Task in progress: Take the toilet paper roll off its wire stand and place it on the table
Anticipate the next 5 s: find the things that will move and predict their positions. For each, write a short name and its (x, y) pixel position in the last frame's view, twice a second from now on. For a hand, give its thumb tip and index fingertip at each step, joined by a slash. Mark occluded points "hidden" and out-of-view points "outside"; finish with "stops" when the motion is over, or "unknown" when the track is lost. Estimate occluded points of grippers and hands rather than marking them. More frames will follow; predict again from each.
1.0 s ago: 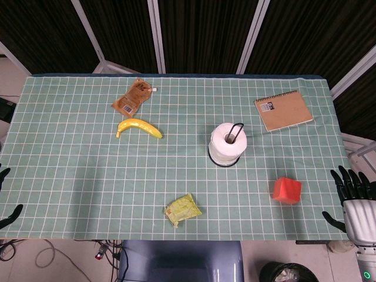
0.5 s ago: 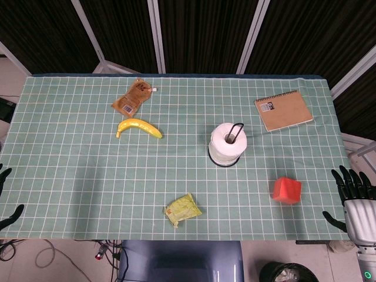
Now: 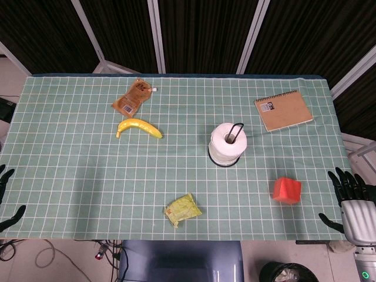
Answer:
white toilet paper roll: (227, 144) (227, 144) (227, 144) (227, 144) (227, 144) (225, 143) (221, 141) (221, 139) (220, 137) (224, 127) (247, 103)
black wire stand: (227, 146) (227, 146) (227, 146) (227, 146) (226, 146) (224, 145) (220, 143) (220, 141) (218, 141) (215, 141) (215, 142)
left robot hand: (24, 206)/(13, 169) (21, 206)/(9, 170) (21, 205)/(9, 169) (20, 204)/(8, 168) (18, 204)/(6, 167) (16, 203)/(3, 167) stops
right robot hand: (320, 214)/(328, 172) (285, 200)/(299, 156) (249, 175)/(264, 136) (234, 164)/(249, 130) (226, 160)/(243, 128) (220, 159)/(239, 128) (215, 155)/(235, 126) (215, 152)/(236, 126) (215, 150)/(237, 125) (219, 143)/(243, 115) (241, 124)/(271, 88)

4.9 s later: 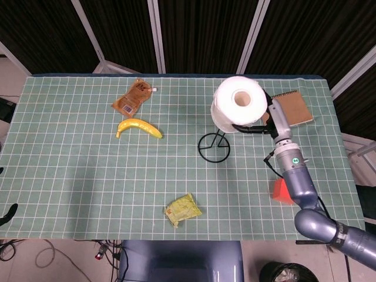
white toilet paper roll: (239, 105) (282, 98) (291, 126) (259, 168) (228, 181) (216, 178) (217, 177) (217, 183) stops
right robot hand: (233, 125)/(261, 89) (273, 119)/(308, 83) (284, 146)/(316, 112) (256, 186)/(281, 155) (227, 199)/(245, 167) (214, 195)/(230, 162) (216, 193)/(231, 162) (216, 201)/(225, 162) (258, 193)/(270, 148) (299, 201)/(306, 158) (316, 209)/(319, 168)

